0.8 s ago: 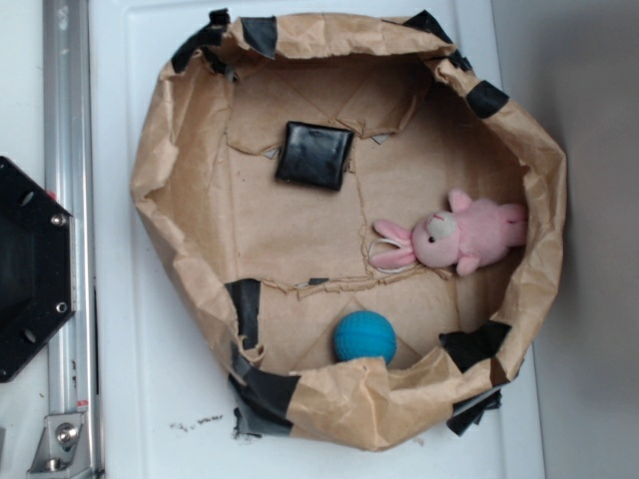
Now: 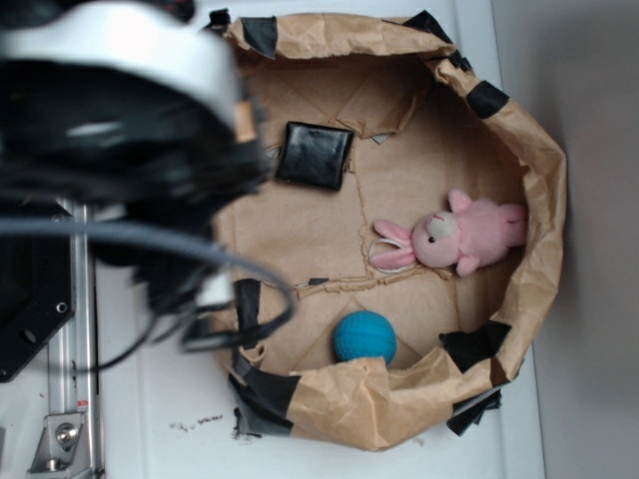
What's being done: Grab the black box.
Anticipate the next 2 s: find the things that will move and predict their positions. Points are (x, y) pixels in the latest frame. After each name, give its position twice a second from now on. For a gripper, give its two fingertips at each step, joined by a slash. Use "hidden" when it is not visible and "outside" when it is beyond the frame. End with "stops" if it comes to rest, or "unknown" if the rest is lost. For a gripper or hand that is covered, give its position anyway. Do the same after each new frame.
black wallet-like box: (313, 156) (313, 156) (313, 156) (321, 156) (334, 158)
robot gripper: (125, 195)/(215, 205) (248, 155)/(328, 168) (271, 149)/(341, 162) (288, 150)/(354, 160) (302, 153)/(368, 162)

